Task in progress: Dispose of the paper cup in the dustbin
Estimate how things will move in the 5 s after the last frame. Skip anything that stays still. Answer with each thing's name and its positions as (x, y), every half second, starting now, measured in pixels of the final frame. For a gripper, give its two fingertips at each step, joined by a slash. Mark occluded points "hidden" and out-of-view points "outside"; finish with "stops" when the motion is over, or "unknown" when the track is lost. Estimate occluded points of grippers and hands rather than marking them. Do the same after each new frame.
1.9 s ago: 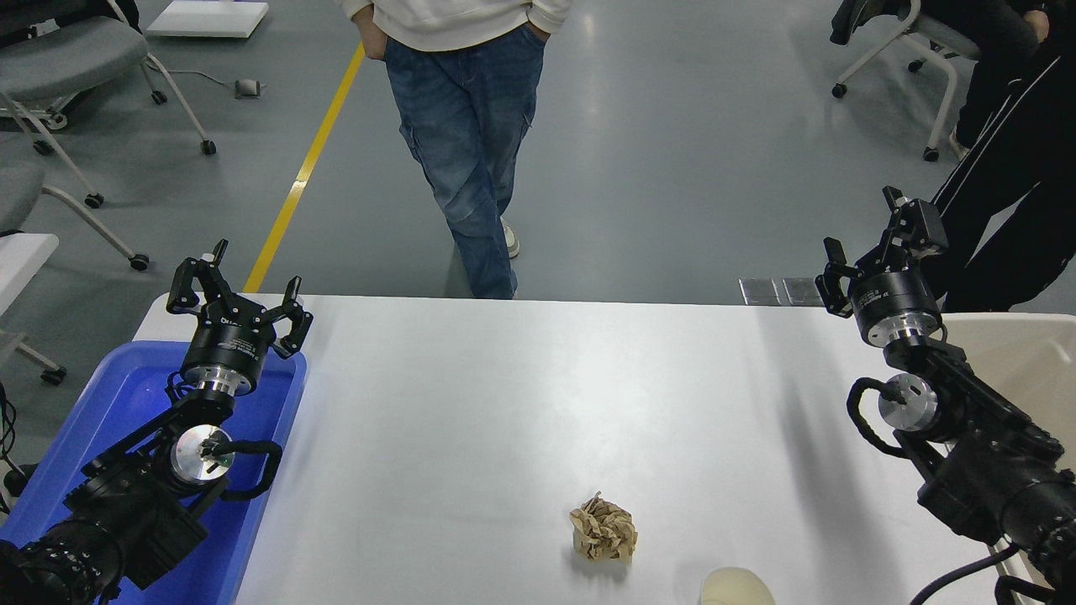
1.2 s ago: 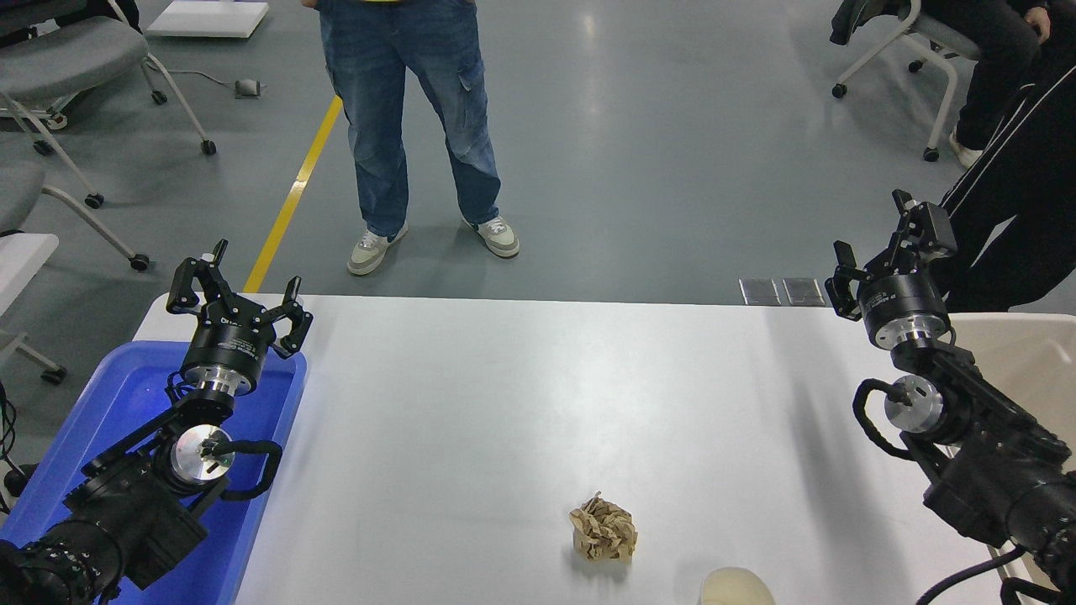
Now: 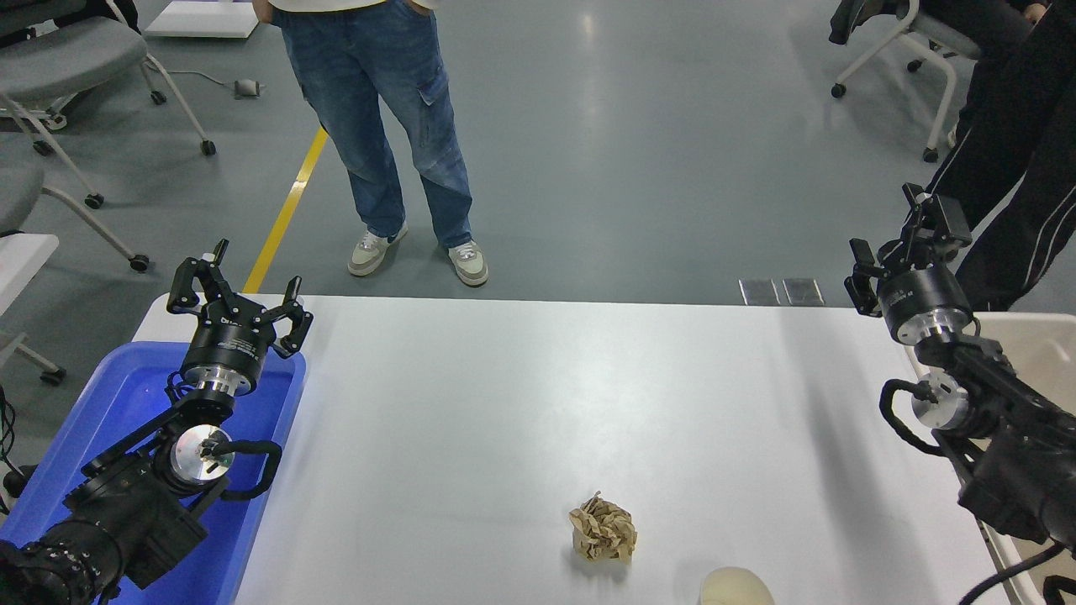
white paper cup: (735, 597) (735, 597) (735, 597) (735, 597) (735, 597) (735, 597) (735, 597) (735, 596) (753, 586) (758, 560) (749, 413)
robot's right gripper: (913, 180)/(862, 230) (830, 177)/(842, 226) (743, 289)/(792, 284) (746, 449)/(786, 418) (772, 568)/(811, 539) outside/(816, 585) (764, 602)/(804, 581) outside/(765, 593) (760, 594)/(760, 594) (760, 559)/(760, 559) (739, 401)/(739, 401)

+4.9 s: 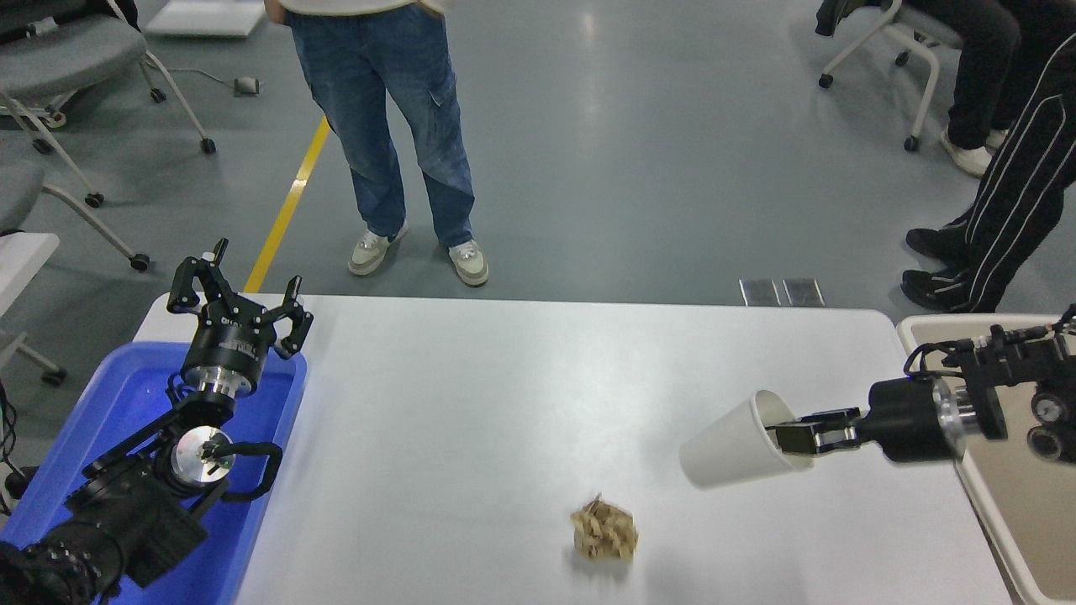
white paper cup: (745, 442) (765, 296) (915, 190) hidden hidden hidden (1019, 533) hidden hidden hidden hidden
robot's right gripper: (742, 444)/(742, 444) (745, 281)/(745, 281) (884, 178)/(884, 178) outside outside outside (1073, 451)/outside outside outside outside/(982, 53) (971, 95)/(908, 158)

